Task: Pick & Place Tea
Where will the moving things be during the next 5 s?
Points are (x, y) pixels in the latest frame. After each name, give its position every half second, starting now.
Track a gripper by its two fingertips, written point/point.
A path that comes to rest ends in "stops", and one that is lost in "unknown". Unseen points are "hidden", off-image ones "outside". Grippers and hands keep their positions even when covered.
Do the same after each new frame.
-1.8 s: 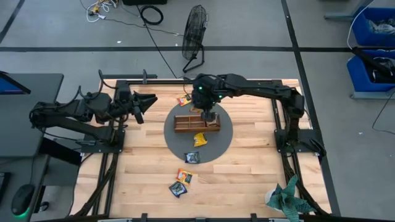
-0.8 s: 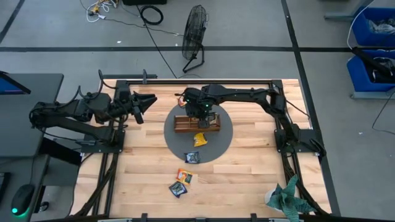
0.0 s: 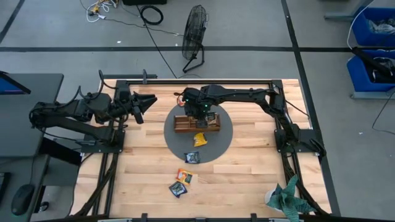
robot's left gripper: (156, 95)/(157, 98) (156, 96)/(157, 98) (156, 96)/(157, 99) (155, 99)/(157, 101) (157, 102)/(158, 105) (158, 107)/(159, 110) stops
robot's right gripper: (196, 117)/(196, 114) (195, 119)/(195, 114) (195, 129)/(193, 123) (197, 138)/(196, 133) (198, 150)/(197, 147) (200, 153)/(200, 149) (201, 148)/(201, 140) (201, 146)/(201, 139) (201, 146)/(201, 138) (201, 143)/(201, 141) (198, 143)/(198, 143)

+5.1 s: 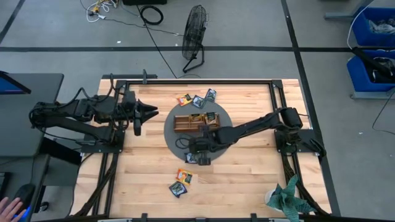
yellow tea bag: hidden (184, 147) (180, 142) (180, 142) (179, 142) (177, 135) (174, 126) (171, 117) (166, 114) (164, 112) (167, 110)
robot's left gripper: (158, 109)/(159, 112) (159, 120)/(158, 125) (166, 132)/(165, 137) (175, 134)/(172, 147) (179, 136)/(177, 149) (178, 143)/(178, 144) (177, 141)/(176, 141) (171, 120)/(171, 120) (164, 113)/(163, 114) stops
robot's right gripper: (196, 146)/(196, 146) (188, 149)/(188, 149) (185, 144)/(185, 144) (186, 144)/(186, 144) (183, 144)/(183, 144) (183, 144)/(183, 144) (185, 134)/(186, 128) (183, 129)/(185, 118) (178, 122)/(180, 110) (175, 117)/(177, 107) (174, 112)/(174, 112)

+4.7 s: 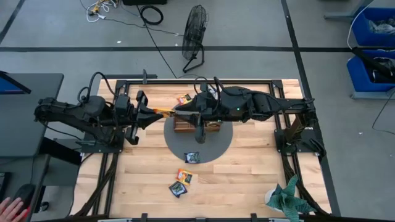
yellow tea bag: (164, 112) (169, 109) (176, 106) (187, 103) (196, 101) (196, 115) (194, 117) (196, 119) (197, 121) stops
robot's left gripper: (163, 114)/(163, 115) (163, 113)/(163, 115) (161, 110)/(161, 116) (157, 114)/(157, 120) (155, 109)/(156, 115) stops
robot's right gripper: (175, 116)/(176, 109) (174, 111)/(174, 111) (188, 106)/(188, 106) (200, 100)/(200, 100) (201, 99)/(201, 99) (202, 110)/(202, 110) (200, 112)/(200, 112) (198, 113)/(198, 113) (202, 117)/(202, 117) (200, 116)/(199, 114) (200, 115)/(200, 110)

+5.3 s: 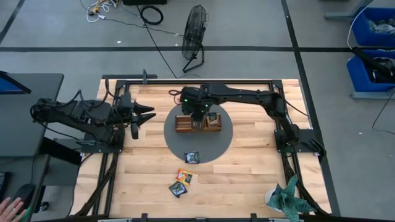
yellow-orange tea bag: (184, 177) (184, 177) (184, 177) (184, 177) (184, 177) (184, 177) (184, 177) (184, 177) (185, 178) (186, 178) (197, 171)
robot's left gripper: (155, 109)/(156, 114) (155, 114)/(156, 119) (158, 125)/(159, 129) (169, 142)/(170, 146) (178, 161)/(180, 164) (179, 176)/(181, 178) (175, 175)/(178, 176) (175, 174)/(179, 175) (178, 176)/(184, 177) (181, 174)/(182, 175) (194, 168)/(194, 168)
robot's right gripper: (193, 120)/(193, 116) (179, 127)/(179, 127) (183, 133)/(183, 133) (210, 139)/(210, 139) (223, 145)/(223, 145) (226, 151)/(226, 151) (226, 152)/(226, 152) (226, 152)/(226, 152) (227, 151)/(227, 151) (227, 150)/(227, 150) (223, 146)/(223, 144)

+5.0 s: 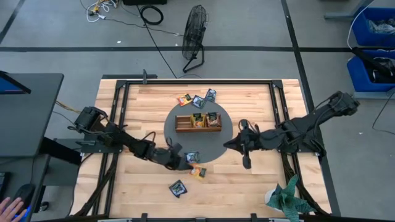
yellow-orange tea bag: (197, 171) (207, 139) (208, 128) (207, 122) (206, 116) (207, 113) (213, 109) (210, 109) (204, 110) (200, 111) (198, 115)
robot's left gripper: (194, 168)/(194, 168) (203, 136)/(203, 136) (202, 118)/(202, 118) (202, 114)/(202, 114) (202, 114)/(202, 114) (202, 113)/(202, 113) (193, 107)/(193, 108) (176, 106)/(176, 108) (161, 101)/(162, 103) (158, 101)/(159, 102) (158, 100)/(158, 102)
robot's right gripper: (223, 146)/(223, 144) (223, 125)/(223, 123) (221, 120)/(223, 114) (214, 119)/(216, 113) (211, 117)/(213, 113) (213, 114)/(213, 114) (221, 108)/(221, 108) (217, 109)/(217, 109) (204, 110)/(204, 110) (201, 114)/(201, 114) (202, 117)/(202, 117)

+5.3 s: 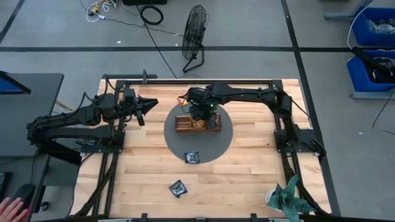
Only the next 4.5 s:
robot's left gripper: (158, 100)/(158, 102) (158, 100)/(158, 101) (157, 100)/(158, 101) (157, 99)/(158, 101) (156, 96)/(157, 97) (159, 97)/(160, 98) (162, 93)/(163, 94) (165, 89)/(168, 88) (170, 94)/(174, 92) (177, 94)/(182, 92)
robot's right gripper: (201, 118)/(201, 118) (201, 120)/(201, 120) (201, 119)/(201, 117) (199, 120)/(198, 115) (188, 114)/(188, 113) (195, 105)/(195, 105) (212, 102)/(212, 102) (217, 103)/(217, 103) stops

